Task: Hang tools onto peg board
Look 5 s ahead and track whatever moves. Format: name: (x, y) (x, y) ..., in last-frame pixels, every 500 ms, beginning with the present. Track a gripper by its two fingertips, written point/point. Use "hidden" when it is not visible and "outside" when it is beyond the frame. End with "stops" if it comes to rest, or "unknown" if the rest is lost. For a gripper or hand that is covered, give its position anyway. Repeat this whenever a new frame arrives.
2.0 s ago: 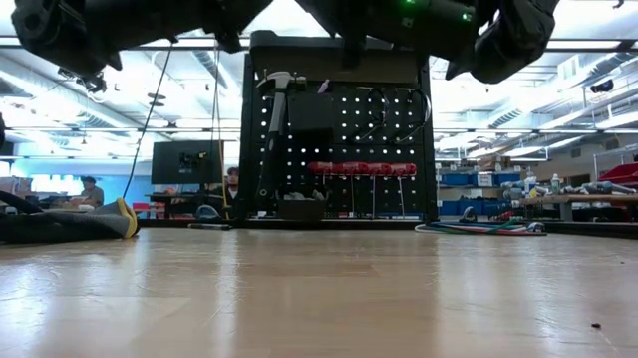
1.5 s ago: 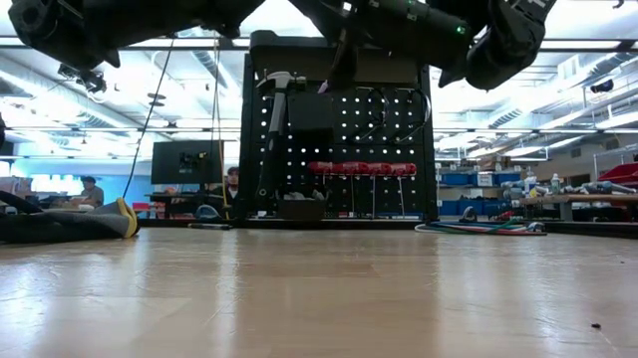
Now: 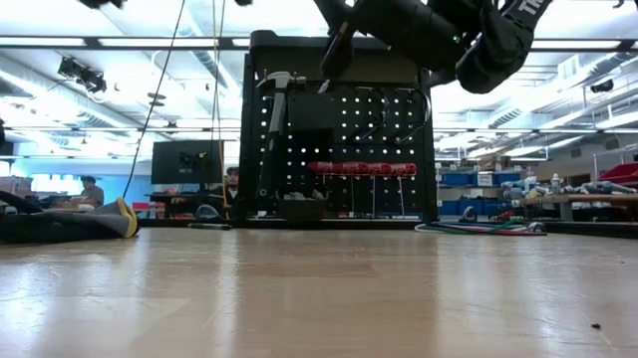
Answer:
black pen: hidden (302, 14) (307, 38) (312, 67) (315, 88) (315, 99) stops
gray marker with black cap: (209, 226) (209, 226) (209, 226) (209, 226) (209, 226) (209, 226) (209, 226) (209, 226) (209, 226) (209, 226) (236, 230)
robot's left gripper: outside outside (309, 19)/(310, 19) (314, 32)/(316, 33) (313, 58)/(316, 59) (313, 61)/(318, 63) (283, 7)/outside (240, 135)/(249, 131) (205, 212)/(224, 212) (211, 220)/(230, 219) (225, 235)/(241, 234)
robot's right gripper: outside outside (362, 117)/(371, 126) (367, 147)/(377, 153) (367, 152)/(378, 158) (367, 153)/(378, 159) (366, 154)/(376, 157) (363, 147)/(372, 151) stops

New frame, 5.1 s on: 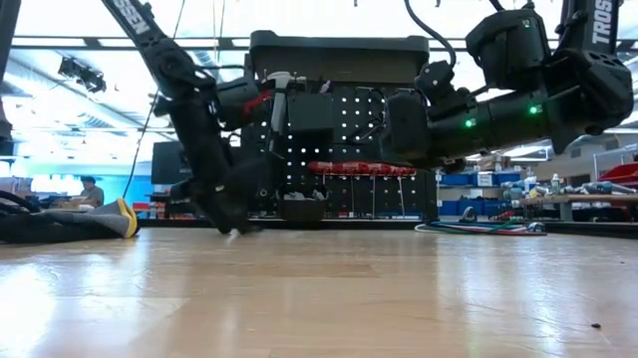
gray marker with black cap: (242, 231) (268, 229) (268, 229) (263, 229) (263, 201) (281, 129) (300, 58) (314, 29) (321, 43) (322, 66) (322, 78)
robot's left gripper: (226, 235)/(242, 234) (238, 219)/(250, 224) (258, 207)/(259, 217) (270, 233)/(270, 240) (258, 251)/(256, 251) (278, 236)/(277, 235) (328, 63)/(328, 62) (321, 11)/(322, 11) (324, 46)/(325, 46) (326, 62)/(329, 63) (326, 62)/(330, 63)
robot's right gripper: (363, 149)/(373, 153) (363, 150)/(373, 154) (363, 150)/(373, 154) (363, 151)/(373, 154) (363, 149)/(372, 152) (360, 117)/(369, 120) (371, 50)/(378, 56) stops

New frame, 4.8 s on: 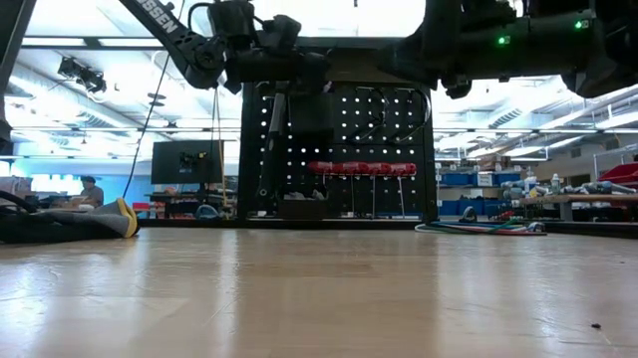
gray marker with black cap: (322, 71) (321, 88) (320, 99) stops
robot's left gripper: (326, 63)/(329, 64) (329, 65)/(333, 66) (321, 39)/(329, 40) outside (70, 138)/(61, 116) outside outside outside outside outside outside
robot's right gripper: (371, 51)/(378, 58) (371, 51)/(378, 58) (371, 51)/(378, 58) (370, 56)/(378, 62) (373, 66)/(380, 75) (408, 21)/(404, 56) outside/(444, 35) outside/(440, 42) (433, 16)/(429, 52) outside/(414, 14) outside

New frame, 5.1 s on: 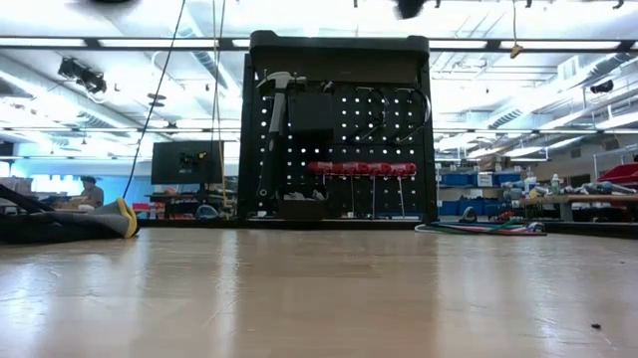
robot's left gripper: outside outside outside outside outside outside (166, 51)/(156, 38) (188, 72)/(183, 64) (220, 79)/(221, 73) (234, 75)/(237, 70) (228, 70)/(229, 62)
robot's right gripper: outside outside outside outside outside outside outside outside (376, 36)/(380, 35) (373, 53)/(382, 52) (377, 49)/(390, 52)

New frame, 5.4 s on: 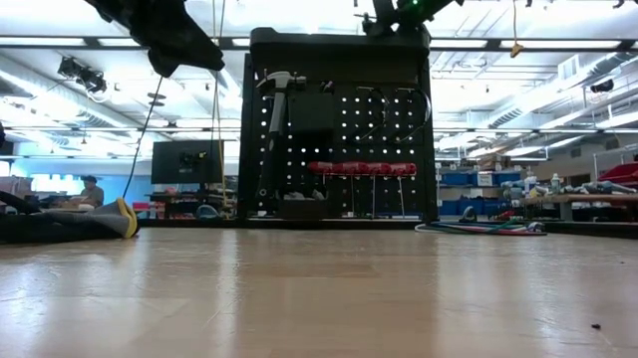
small screwdriver: (379, 19) (381, 23) (383, 31) (383, 34) hidden hidden hidden hidden hidden hidden hidden
robot's left gripper: (222, 67)/(222, 58) (213, 73)/(210, 63) (214, 70)/(213, 59) (214, 55)/(211, 39) (198, 67)/(194, 53) (89, 118)/(80, 102) outside outside outside stops
robot's right gripper: (367, 36)/(380, 44) (379, 36)/(392, 43) (380, 36)/(394, 46) (379, 35)/(394, 44) (376, 36)/(393, 43) (370, 28)/(384, 41) outside/(346, 11) outside outside outside (334, 5)/(330, 19)

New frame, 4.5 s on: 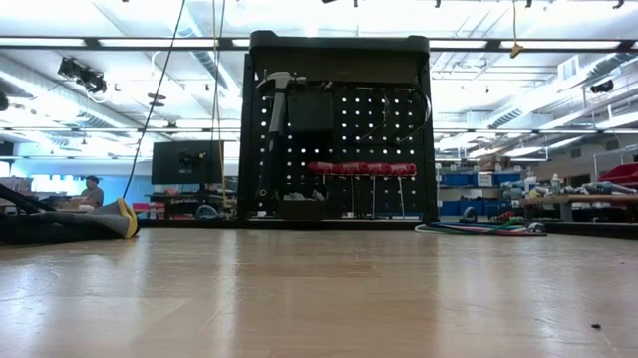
gray spirit level: hidden hidden hidden hidden hidden (25, 204) (80, 53) hidden hidden hidden hidden
robot's left gripper: outside outside outside outside outside outside (148, 35)/(150, 32) outside outside outside outside
robot's right gripper: outside (334, 5)/(330, 19) (352, 41)/(345, 52) (352, 41)/(345, 52) (354, 42)/(347, 53) (363, 33)/(356, 45) outside outside outside outside outside

